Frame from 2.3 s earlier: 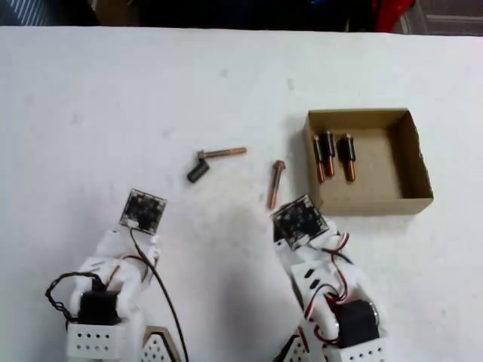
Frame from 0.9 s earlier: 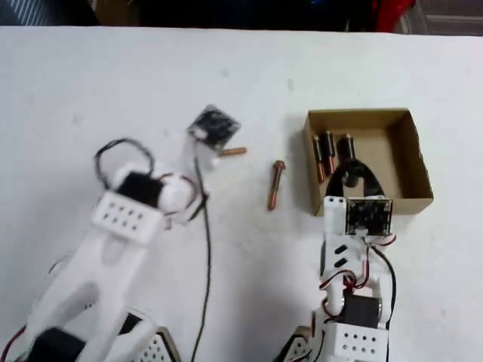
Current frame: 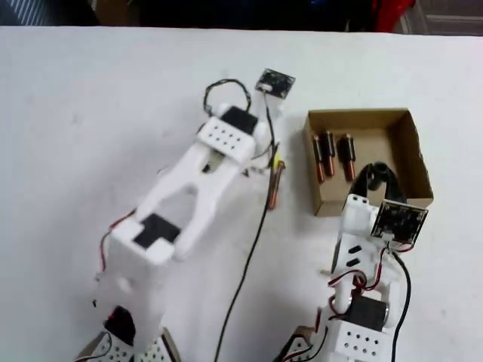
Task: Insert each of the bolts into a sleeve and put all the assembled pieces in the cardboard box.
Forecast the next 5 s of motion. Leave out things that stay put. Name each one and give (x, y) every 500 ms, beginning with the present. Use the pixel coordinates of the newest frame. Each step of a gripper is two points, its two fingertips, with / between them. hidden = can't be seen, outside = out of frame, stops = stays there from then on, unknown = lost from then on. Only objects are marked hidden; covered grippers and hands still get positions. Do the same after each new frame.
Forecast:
copper bolt: (276, 184) (276, 184) (276, 184) (269, 183) hidden (254, 123) (237, 125) (213, 136) (190, 151) (183, 148) (180, 139)
black sleeve: (377, 176) (377, 176) (377, 176) (377, 176) (363, 174) (351, 173) (328, 171) (290, 175) (248, 184) (235, 187) (229, 189)
left gripper: (254, 154)/(276, 165) (266, 161)/(292, 172) (268, 164)/(295, 174) (268, 166)/(284, 173) (262, 150)/(272, 155) (256, 118)/(266, 122) (242, 104)/(252, 109) (216, 114)/(228, 120) (190, 143)/(203, 149) (179, 144)/(194, 150) (171, 138)/(189, 143)
right gripper: (370, 166)/(387, 168) (370, 166)/(387, 168) (370, 166)/(387, 168) (370, 166)/(387, 168) (356, 165)/(374, 166) (342, 164)/(361, 164) (319, 163)/(338, 162) (281, 168)/(299, 165) (238, 179)/(256, 173) (224, 184)/(243, 176) (218, 186)/(236, 177)

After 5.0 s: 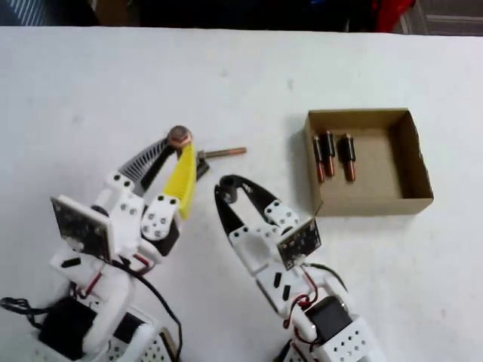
copper bolt: (180, 139) (199, 141) (206, 144) (211, 146) (216, 151) (221, 163) (226, 175) (232, 182) (239, 181) (254, 181) (288, 185)
black sleeve: (229, 189) (229, 189) (229, 189) (229, 189) (229, 189) (229, 189) (229, 189) (232, 188) (239, 187) (255, 185) (287, 187)
left gripper: (171, 138)/(189, 143) (190, 141)/(210, 145) (198, 144)/(218, 147) (203, 146)/(223, 150) (208, 150)/(229, 154) (213, 156)/(240, 164) (218, 163)/(251, 174) (215, 162)/(244, 173) (199, 151)/(210, 156) (160, 160)/(164, 161) (138, 183)/(142, 184)
right gripper: (218, 186)/(236, 177) (219, 186)/(237, 178) (220, 186)/(237, 178) (220, 186)/(237, 178) (220, 186)/(237, 178) (219, 187)/(237, 178) (219, 187)/(237, 178) (222, 186)/(240, 177) (229, 182)/(248, 175) (245, 180)/(263, 174) (278, 180)/(297, 177)

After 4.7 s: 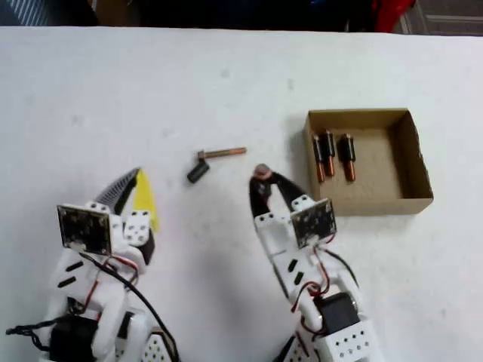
copper bolt: (263, 181) (304, 188) hidden hidden hidden hidden hidden (355, 158) stops
black sleeve: (263, 185) (303, 189) hidden hidden hidden hidden hidden (354, 149) hidden hidden (354, 149)
left gripper: (138, 168)/(142, 170) (138, 192)/(143, 194) (138, 214)/(144, 214) (137, 236)/(146, 235) (138, 240)/(147, 239) (138, 240)/(147, 240) (138, 240)/(147, 240) (138, 240)/(147, 240) (138, 240)/(147, 240) (129, 240)/(137, 239) (122, 240)/(131, 239)
right gripper: (253, 179)/(272, 173) (294, 180)/(313, 179) (319, 169)/(336, 168) (344, 158)/(359, 158) (348, 154)/(363, 154) (348, 151)/(362, 152) (346, 149)/(367, 151) (346, 137)/(367, 137) (311, 139)/(331, 134) (260, 145)/(277, 136) (223, 153)/(240, 141)

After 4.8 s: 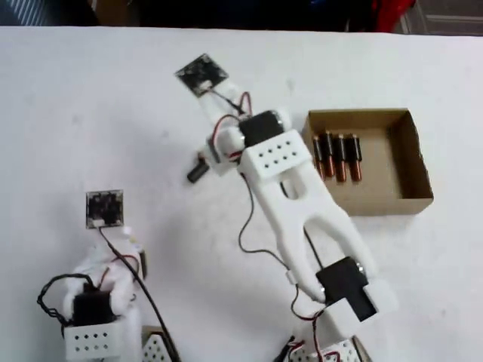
black sleeve: (198, 172) hidden hidden hidden hidden hidden hidden (222, 177) hidden hidden hidden
right gripper: (229, 149)/(245, 137) (214, 160)/(231, 147) (200, 172)/(217, 158) (193, 178)/(211, 163) (200, 176)/(217, 162) (206, 174)/(223, 161) (211, 178)/(227, 166) (215, 182)/(231, 170) (227, 186)/(241, 175) (238, 190)/(252, 180) (250, 194)/(263, 185)

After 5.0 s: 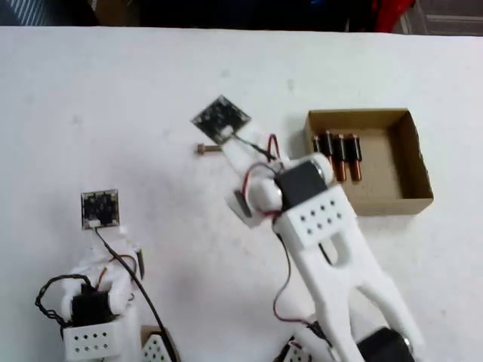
right gripper: (250, 194)/(263, 185) (251, 214)/(264, 205) (255, 222)/(268, 213) (255, 225)/(268, 215) (251, 229)/(263, 219) (248, 232)/(261, 221) (245, 232)/(259, 221) (244, 231)/(257, 219) (242, 229)/(256, 217) (240, 222)/(252, 211) (238, 203)/(251, 193)

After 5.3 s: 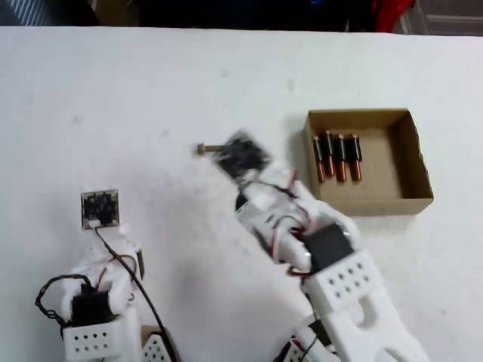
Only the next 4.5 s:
black sleeve: hidden hidden hidden (314, 187) (313, 193) (310, 200) stops
left gripper: (119, 239)/(128, 238) (119, 239)/(128, 238) (119, 239)/(128, 238) (119, 239)/(127, 238) (117, 234)/(125, 234) (109, 214)/(115, 216) (116, 192)/(121, 196) (140, 173)/(145, 180) (172, 153)/(175, 167) (192, 146)/(194, 170)
right gripper: (243, 189)/(257, 180) (265, 185)/(280, 178) (287, 181)/(304, 176) (304, 180)/(321, 176) (303, 187)/(320, 184) (301, 195)/(318, 191) stops

